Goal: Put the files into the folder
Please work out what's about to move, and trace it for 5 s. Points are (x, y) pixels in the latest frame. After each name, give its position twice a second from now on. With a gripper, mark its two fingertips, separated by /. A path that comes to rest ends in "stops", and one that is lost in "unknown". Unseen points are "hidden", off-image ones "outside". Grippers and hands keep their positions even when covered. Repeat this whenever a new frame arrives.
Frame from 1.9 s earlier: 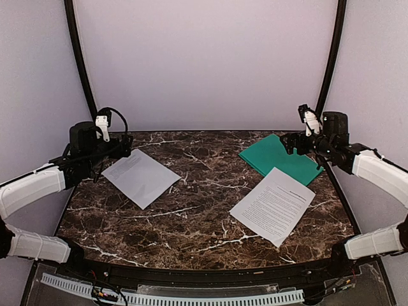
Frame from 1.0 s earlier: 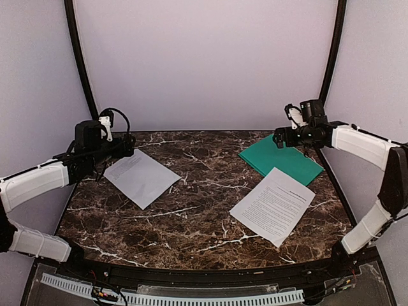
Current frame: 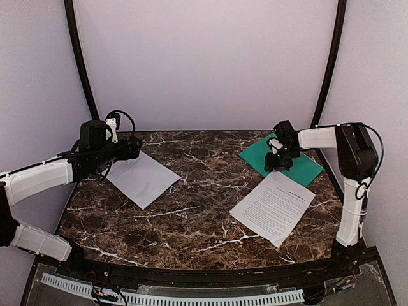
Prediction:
green folder: (280, 162) (280, 162) (280, 162) (280, 162) (280, 162) (280, 162) (276, 162) (253, 161) (247, 160) (234, 164) (223, 169)
white sheet with dense printed text: (274, 205) (274, 217) (274, 221) stops
robot's left gripper: (119, 143)/(141, 142) (119, 143)/(142, 142) (120, 143)/(142, 142) (120, 143)/(142, 142) (123, 146)/(145, 144) (128, 147)/(150, 146) (137, 151)/(158, 150) (154, 164)/(175, 163) (175, 165)/(193, 163) (184, 166)/(201, 163) (185, 170)/(201, 166)
robot's right gripper: (265, 169)/(275, 168) (272, 180)/(280, 180) (271, 184)/(281, 183) (264, 168)/(280, 164) (287, 161)/(308, 161) (299, 155)/(318, 158) (296, 160)/(313, 165) (263, 165)/(279, 166) (257, 162)/(272, 162) (253, 168)/(264, 164) (238, 174)/(250, 170)

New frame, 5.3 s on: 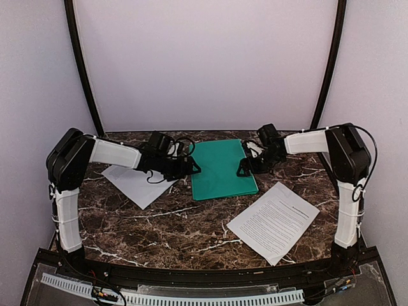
robot's left gripper: (185, 176)/(201, 171) (190, 180)/(203, 174) (192, 181)/(203, 173) (199, 183)/(207, 173) (194, 181)/(205, 173) (177, 170)/(194, 167) (172, 169)/(191, 167) (172, 170)/(190, 168) (171, 171)/(190, 169) (171, 172)/(190, 170) (168, 171)/(186, 169)
robot's right gripper: (237, 175)/(251, 173) (237, 176)/(250, 176) (237, 177)/(251, 176) (235, 178)/(247, 179) (238, 179)/(255, 176) (232, 207)/(244, 189) (235, 200)/(240, 187) (234, 195)/(237, 186) (235, 197)/(238, 186) (231, 192)/(233, 183) (233, 177)/(233, 177)

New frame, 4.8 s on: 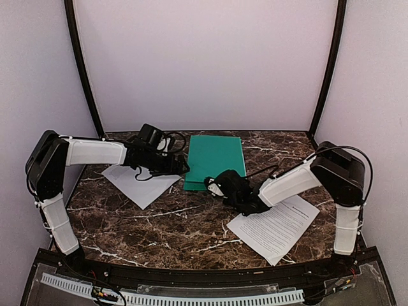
green folder: (215, 162) (222, 162) (229, 161) (240, 161) (250, 168) (255, 173) (251, 172) (239, 171) (227, 169) (222, 174) (230, 184)
robot's left gripper: (170, 171)/(189, 170) (166, 170)/(183, 166) (168, 168)/(184, 164) (171, 167)/(187, 165) (177, 173)/(193, 170) (180, 192)/(196, 185) (193, 199)/(204, 190) (197, 192)/(200, 189) (183, 169)/(183, 169) (175, 170)/(175, 169) (182, 178)/(182, 178)
robot's right gripper: (231, 184)/(232, 183) (238, 170)/(239, 170) (251, 165)/(252, 165) (261, 168)/(261, 169) (275, 176)/(275, 176) (281, 184)/(281, 185) (281, 184)/(282, 185) (281, 185)/(281, 186) (270, 178)/(276, 184) (266, 171)/(277, 177) (247, 164)/(261, 167)

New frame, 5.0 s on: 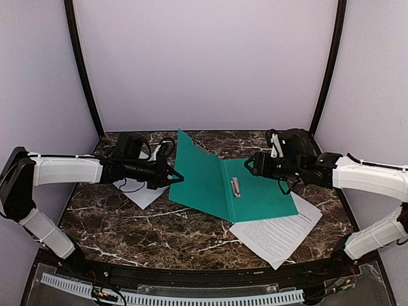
green folder: (230, 184) (234, 196) (234, 199) (233, 202) (233, 202) (233, 202) (233, 202) (232, 202) (228, 205) (224, 214) (222, 222)
robot's left gripper: (182, 180)/(183, 179) (174, 198)/(177, 197) (166, 210)/(167, 210) (152, 200)/(165, 201) (177, 176)/(188, 177) (181, 171)/(189, 170) (186, 170)/(191, 169) (187, 169)/(190, 168) (189, 168)/(189, 168) (190, 171)/(190, 171) (191, 176)/(191, 176)
robot's right gripper: (245, 163)/(260, 167) (231, 177)/(245, 177) (225, 187)/(239, 187) (219, 183)/(232, 181) (205, 174)/(216, 171) (208, 173)/(217, 172) (208, 172)/(216, 172) (207, 173)/(215, 173) (208, 175)/(217, 174) (206, 173)/(217, 168) (203, 179)/(211, 171)

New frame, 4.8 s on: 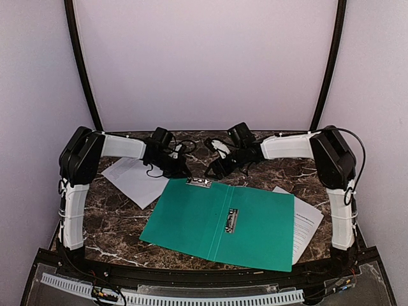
green folder: (222, 221) (221, 223) (220, 225) (213, 227) stops
robot's right gripper: (205, 176)/(214, 168) (201, 187)/(206, 180) (203, 187)/(206, 182) stops

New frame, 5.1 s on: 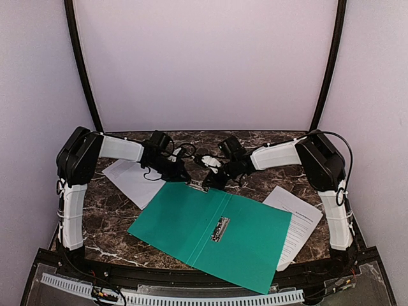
green folder: (212, 229) (211, 231) (212, 231) (212, 231) (213, 231) (213, 230) (213, 231) (211, 233) (219, 230) (222, 227) (229, 221)
robot's left gripper: (189, 180)/(190, 179) (189, 181)/(190, 181) (190, 181)/(190, 181) (189, 181)/(190, 181) (188, 183)/(188, 183) (187, 185)/(188, 185) (187, 185)/(188, 185) (187, 185)/(187, 185) (188, 183)/(189, 183) (189, 179)/(190, 179) (192, 171)/(193, 170)
robot's right gripper: (203, 186)/(205, 183) (203, 187)/(208, 180) (202, 189)/(207, 183) (202, 190)/(206, 185) (202, 190)/(205, 186) (202, 190)/(205, 186) (202, 190)/(205, 186) (201, 191)/(204, 188) (203, 190)/(206, 186) (204, 189)/(209, 184) (209, 183)/(215, 177)

